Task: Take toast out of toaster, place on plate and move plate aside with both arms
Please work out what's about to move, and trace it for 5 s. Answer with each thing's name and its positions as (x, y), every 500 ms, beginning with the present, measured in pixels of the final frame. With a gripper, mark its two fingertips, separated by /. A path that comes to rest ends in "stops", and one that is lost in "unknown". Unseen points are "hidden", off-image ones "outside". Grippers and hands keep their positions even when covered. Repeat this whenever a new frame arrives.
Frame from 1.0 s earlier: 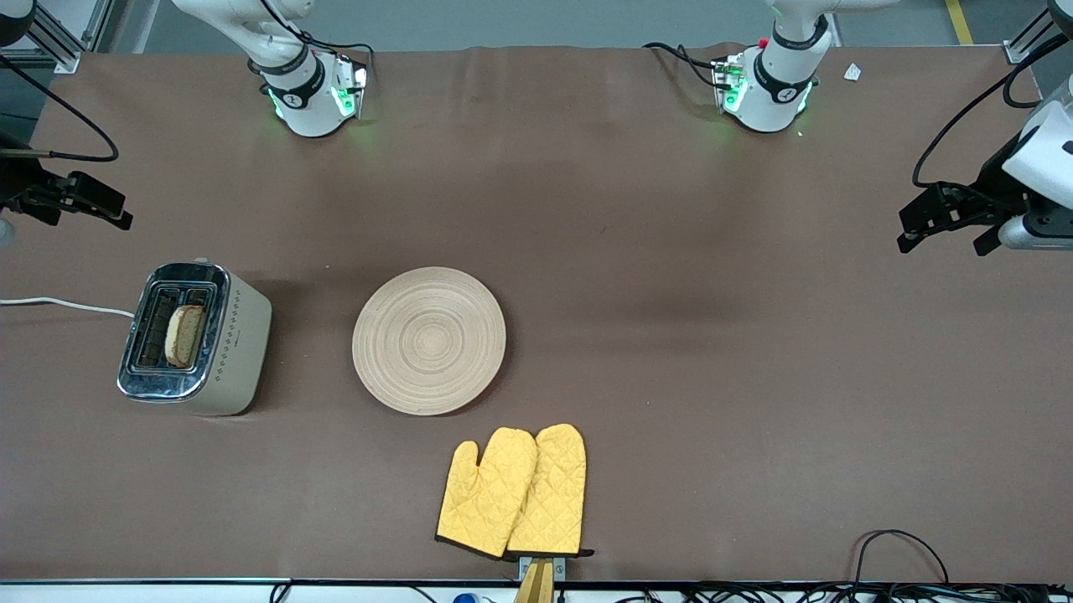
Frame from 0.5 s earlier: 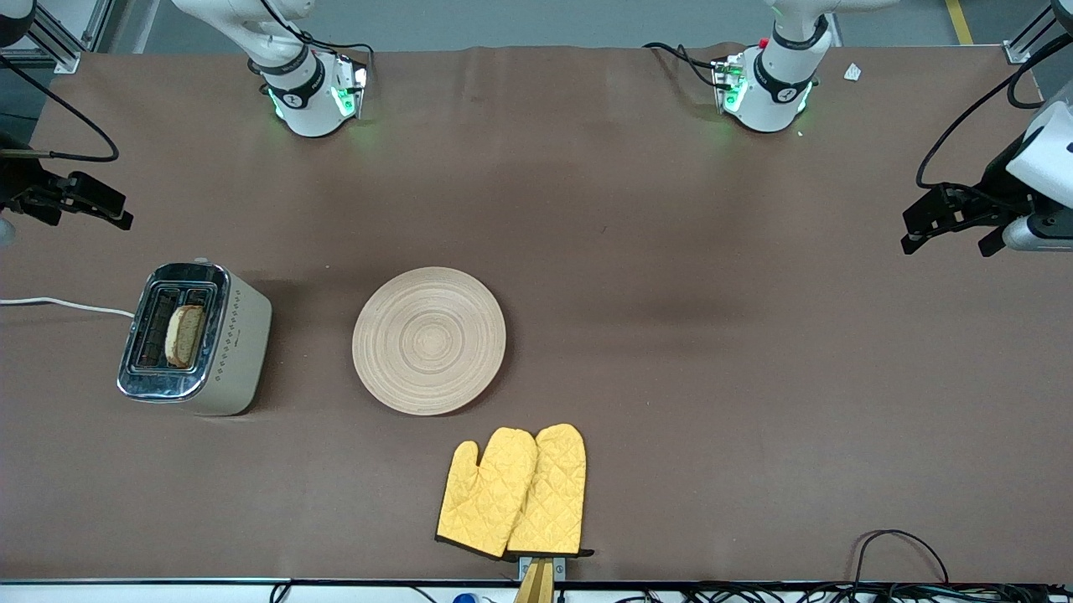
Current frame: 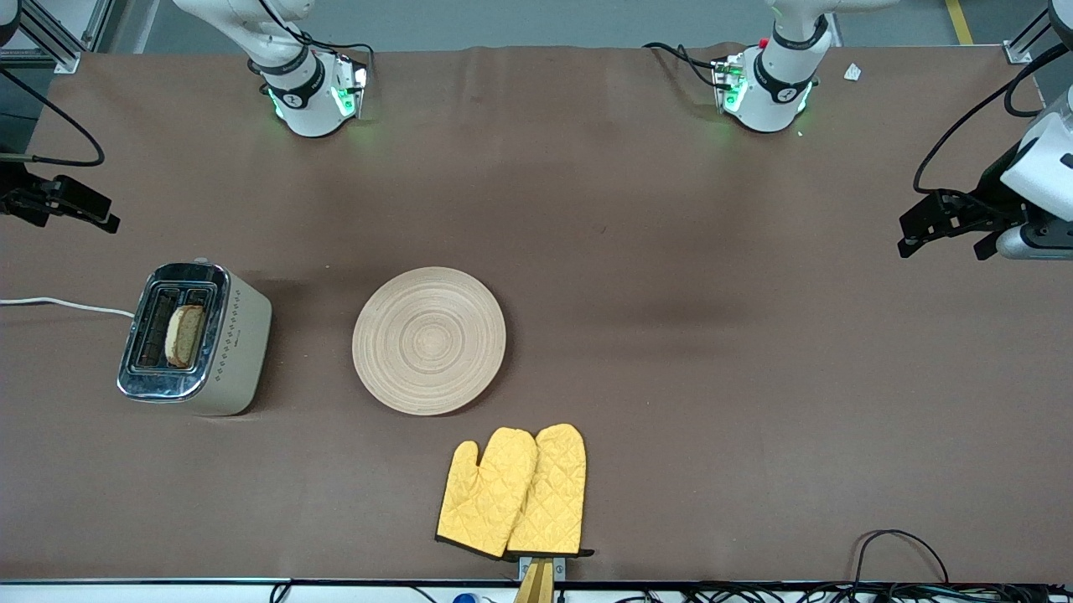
slice of toast: (188, 335) (188, 335) (188, 335) (187, 335) (179, 335) (230, 341) (371, 342) (398, 342) (405, 343) stops
robot's left gripper: (904, 252)/(974, 254) (904, 250)/(974, 252) (904, 250)/(974, 252) (904, 250)/(974, 252) (903, 250)/(973, 252) (904, 250)/(973, 252) (904, 250)/(974, 252) (904, 250)/(974, 252) (896, 253)/(965, 254) (785, 271)/(832, 274) (633, 317)/(668, 313)
robot's right gripper: (48, 220)/(113, 227) (82, 265)/(141, 272) (120, 306)/(171, 314) (155, 314)/(196, 319) (173, 323)/(180, 324) (189, 319)/(195, 319) (363, 322)/(367, 322) (427, 316)/(431, 316) (386, 335)/(389, 335) (350, 323)/(377, 326) (218, 333)/(271, 340)

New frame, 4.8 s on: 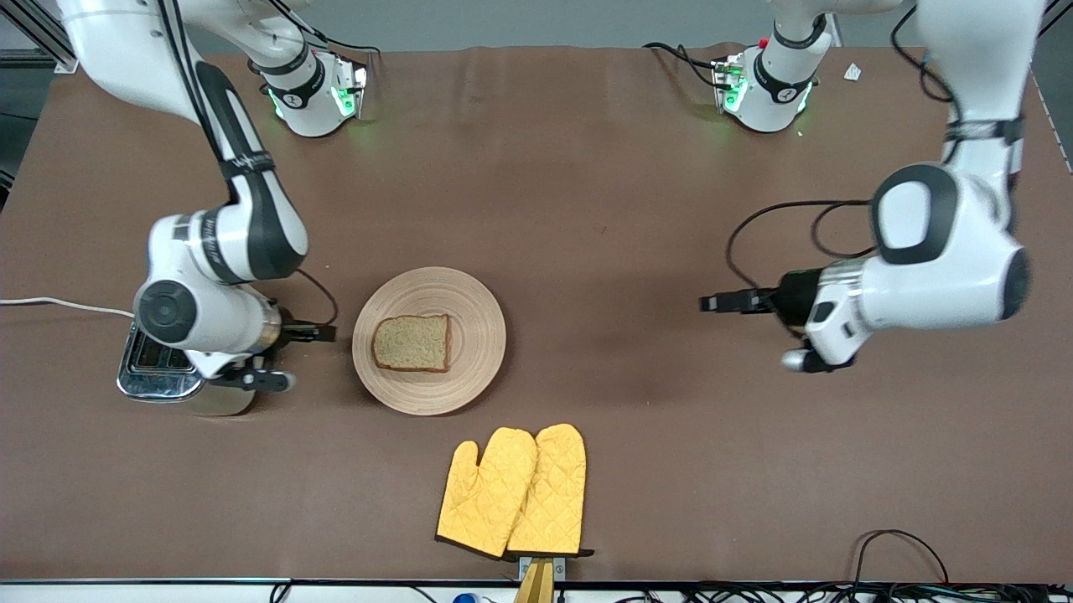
slice of toast: (412, 343) (412, 343) (412, 343) (411, 343) (418, 344) (504, 351) (661, 349) (742, 355) (751, 358) stops
round wooden plate: (429, 340) (429, 340) (429, 340) (428, 341) (434, 343) (524, 350) (684, 349) (764, 356) (773, 360) stops
robot's left gripper: (698, 305)/(734, 304) (535, 326)/(570, 323) (487, 332)/(519, 331) (483, 330)/(497, 330) (484, 336)/(488, 337) (591, 354)/(594, 355) (771, 355)/(772, 356) (843, 359)/(844, 361) (838, 364)/(839, 367) (869, 369)/(894, 388) (861, 326)/(926, 346)
robot's right gripper: (276, 331)/(324, 335) (109, 302)/(169, 312) outside/(54, 226) (57, 210)/(119, 217) stops

